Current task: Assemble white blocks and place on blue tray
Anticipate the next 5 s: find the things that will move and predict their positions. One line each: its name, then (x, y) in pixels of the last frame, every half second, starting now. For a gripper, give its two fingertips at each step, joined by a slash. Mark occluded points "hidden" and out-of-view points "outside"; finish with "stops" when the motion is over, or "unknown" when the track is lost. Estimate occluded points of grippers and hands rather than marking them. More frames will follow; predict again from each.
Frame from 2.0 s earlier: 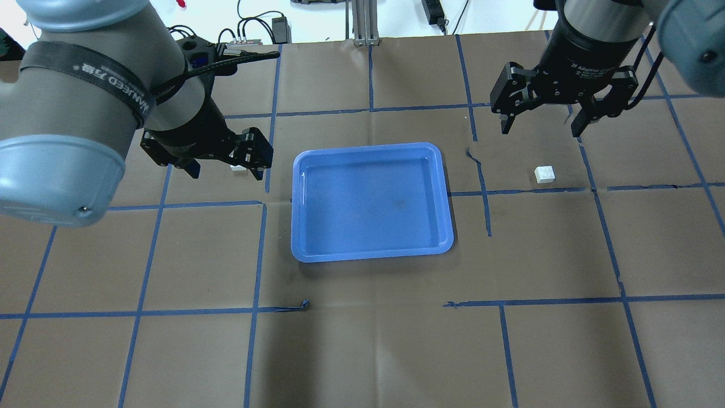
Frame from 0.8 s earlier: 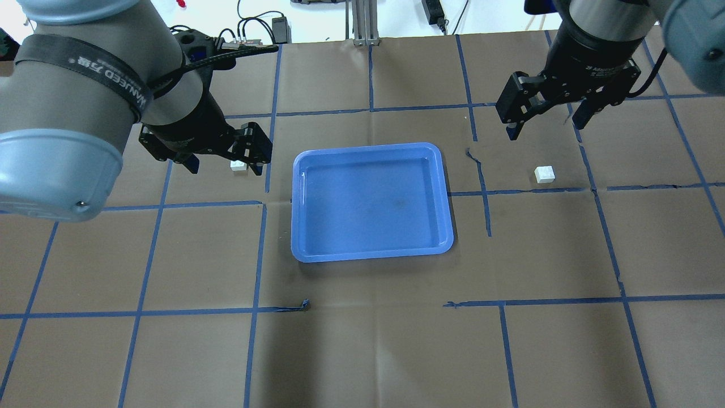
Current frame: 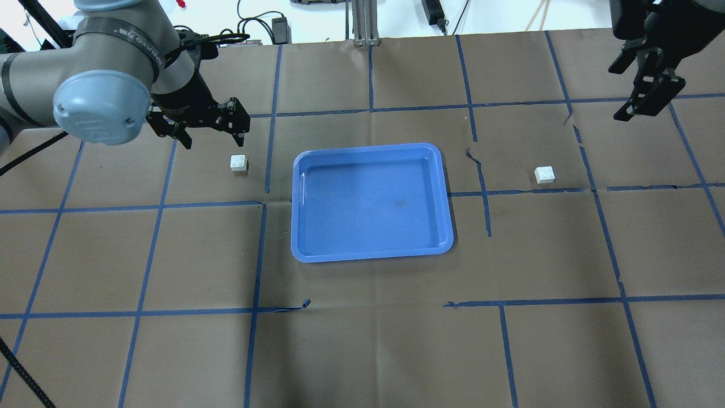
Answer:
white block: (239, 163) (239, 163) (239, 163) (254, 164) (277, 164) (299, 165) hidden hidden hidden hidden hidden
robot's left gripper: (192, 146)/(241, 143) (207, 153)/(247, 150) (215, 159)/(250, 157) (227, 163)/(243, 161) (240, 155)/(253, 156) (290, 154)/(300, 163) (340, 174)/(344, 188) (355, 201)/(356, 215) (357, 199)/(358, 213) (357, 201)/(359, 214) (355, 185)/(359, 219)
robot's right gripper: (618, 118)/(615, 74) (601, 112)/(591, 72) (574, 134)/(566, 98) (554, 164)/(547, 131) (553, 173)/(546, 141) (552, 186)/(542, 153) (550, 188)/(541, 156) (545, 183)/(540, 165) (547, 182)/(542, 164) (549, 180)/(545, 167) (555, 166)/(552, 153)

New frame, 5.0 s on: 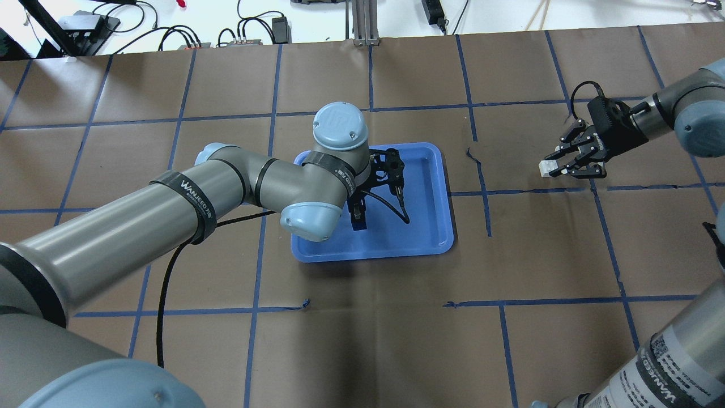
white block: (548, 168) (540, 145) (484, 154) (426, 171) (404, 181) (382, 191) (375, 202) (372, 208) stops
robot's left gripper: (354, 184)/(359, 219) (333, 177)/(342, 214) (289, 167)/(322, 202) (262, 162)/(313, 181) (245, 160)/(301, 172) stops
robot's right gripper: (556, 163)/(553, 150) (550, 150)/(546, 136) (483, 161)/(479, 147) (421, 178)/(419, 164) (389, 191)/(389, 177) (379, 201)/(380, 187) (373, 210)/(374, 196) (373, 215)/(373, 202) stops

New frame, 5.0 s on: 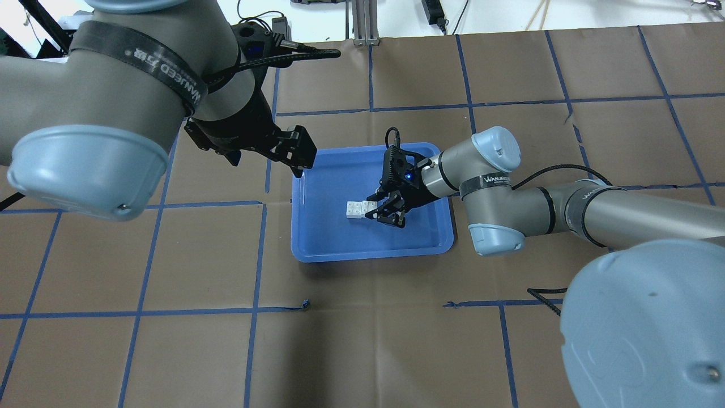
robot's left gripper: (241, 160)/(298, 170) (240, 160)/(298, 170) (240, 160)/(298, 170) (240, 160)/(297, 170) (240, 160)/(297, 170) (239, 160)/(296, 170) (236, 162)/(294, 171) (206, 154)/(266, 160) (188, 150)/(249, 153) stops
robot's right gripper: (369, 215)/(370, 202) (369, 216)/(370, 202) (369, 217)/(370, 203) (369, 217)/(370, 203) (369, 218)/(371, 204) (369, 218)/(370, 204) (369, 217)/(370, 204) (368, 218)/(370, 202) (368, 220)/(370, 201) (369, 222)/(372, 194) (375, 202)/(381, 168)

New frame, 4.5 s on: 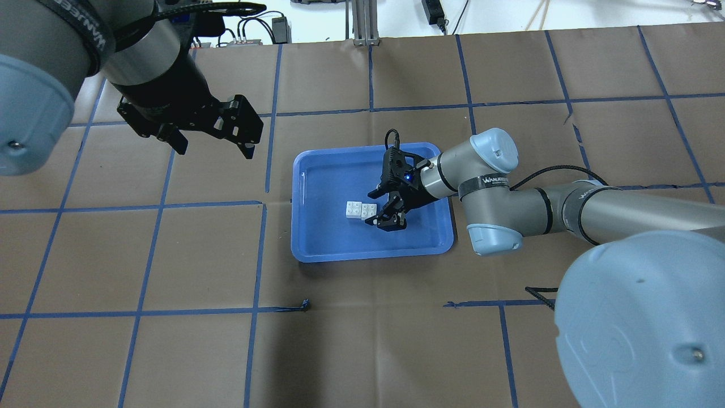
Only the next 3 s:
robot's right gripper: (369, 221)/(373, 192) (376, 200)/(382, 166) (406, 176)/(418, 145) (450, 151)/(475, 125) (498, 140)/(544, 123) (519, 132)/(577, 124) (520, 129)/(582, 124)

